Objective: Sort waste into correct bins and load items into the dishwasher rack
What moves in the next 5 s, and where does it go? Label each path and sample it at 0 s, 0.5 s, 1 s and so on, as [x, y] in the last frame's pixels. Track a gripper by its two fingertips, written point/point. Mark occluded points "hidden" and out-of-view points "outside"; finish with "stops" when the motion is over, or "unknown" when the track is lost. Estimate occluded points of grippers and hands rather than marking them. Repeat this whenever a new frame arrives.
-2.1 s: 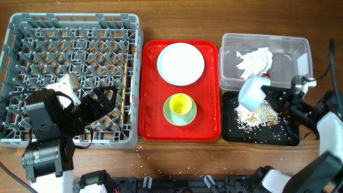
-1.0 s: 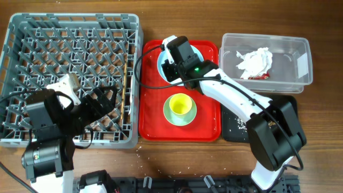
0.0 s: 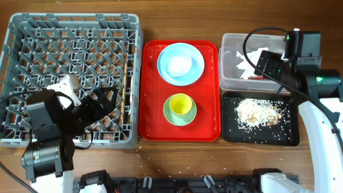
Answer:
yellow cup: [181, 105] [181, 105] [181, 105] hidden hidden [176, 103] [151, 40] [136, 35] [125, 34] [125, 47] [125, 47]
robot's left gripper: [95, 100]/[115, 89] [165, 103]/[165, 103] [193, 99]/[197, 100] [190, 110]/[193, 111] [183, 105]/[192, 107] [181, 109]/[181, 109] [150, 36]/[150, 36] [129, 19]/[129, 19] [113, 40]/[114, 34] [92, 33]/[109, 16] [183, 103]/[192, 104]

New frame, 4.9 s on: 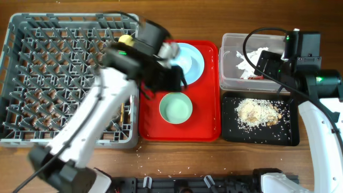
green bowl: [176, 108] [176, 109] [160, 105] [157, 106] [145, 93] [121, 60] [122, 61] [121, 63] [118, 65] [115, 68] [113, 68]
robot's left gripper: [172, 86]/[185, 87] [189, 118]/[192, 119] [176, 111]/[182, 114] [171, 108]/[177, 110] [173, 108]/[173, 108] [118, 51]/[118, 51] [121, 52]/[121, 52] [93, 72]/[101, 58] [125, 61]/[127, 60] [137, 61]/[145, 59] [134, 67]/[136, 67]

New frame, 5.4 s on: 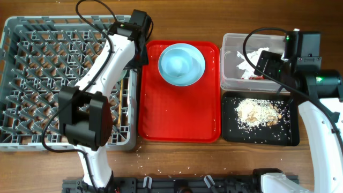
light blue bowl: [177, 63] [177, 63] [177, 63] [177, 63] [177, 63] [177, 63] [176, 63] [173, 64] [145, 82] [121, 99] [119, 107]
robot's left gripper: [129, 65]/[132, 65] [131, 63]/[132, 63] [133, 65]/[133, 65] [133, 66]/[135, 66] [128, 62]/[138, 63] [190, 59]/[198, 60] [189, 66]/[192, 67] [185, 70]/[185, 70] [180, 63]/[180, 63] [125, 89]/[125, 89] [118, 95]/[118, 95]

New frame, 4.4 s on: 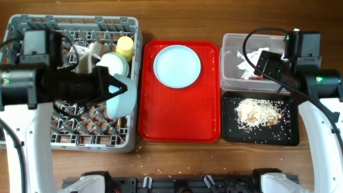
light blue bowl: [122, 96] [118, 108] [121, 104] [111, 104] [113, 105] [113, 111] [112, 113] stops
robot's left gripper: [127, 88]/[127, 88] [117, 97]/[117, 97] [118, 95]/[118, 95] [108, 90]/[108, 90] [97, 100]/[97, 100] [96, 94]/[110, 80] [105, 107]/[110, 105] [127, 86]/[136, 83] [131, 83]/[134, 82] [133, 80]/[135, 80] [133, 80]/[135, 80]

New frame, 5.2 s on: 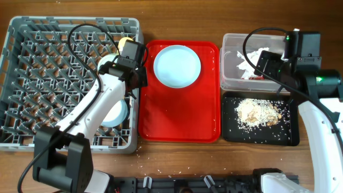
light blue plate: [177, 66] [183, 74] [188, 81] [193, 87] [193, 87] [189, 76] [136, 56] [47, 47] [61, 40] [76, 36] [84, 44]
robot's left gripper: [134, 79]/[137, 79] [154, 55]/[154, 55] [198, 91]/[199, 91] [162, 66]/[174, 63] [168, 85]/[178, 86] [173, 85]/[173, 85] [94, 47]/[94, 47] [25, 38]/[25, 38] [52, 22]/[52, 22] [61, 18]/[61, 18] [60, 19]/[63, 22]

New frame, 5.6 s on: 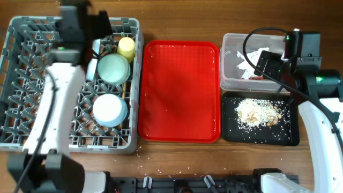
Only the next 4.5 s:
robot's left gripper: [72, 22]/[102, 18] [73, 22]/[97, 9] [73, 22]/[97, 9] [74, 22]/[97, 9] [74, 22]/[97, 9] [74, 22]/[97, 9] [69, 39]/[100, 32] [81, 116]/[110, 116] [76, 93]/[105, 96] [89, 102]/[117, 102]
robot's right gripper: [263, 61]/[295, 69] [263, 61]/[295, 69] [289, 27]/[328, 34] [250, 98]/[287, 89] [241, 100]/[269, 97] stops

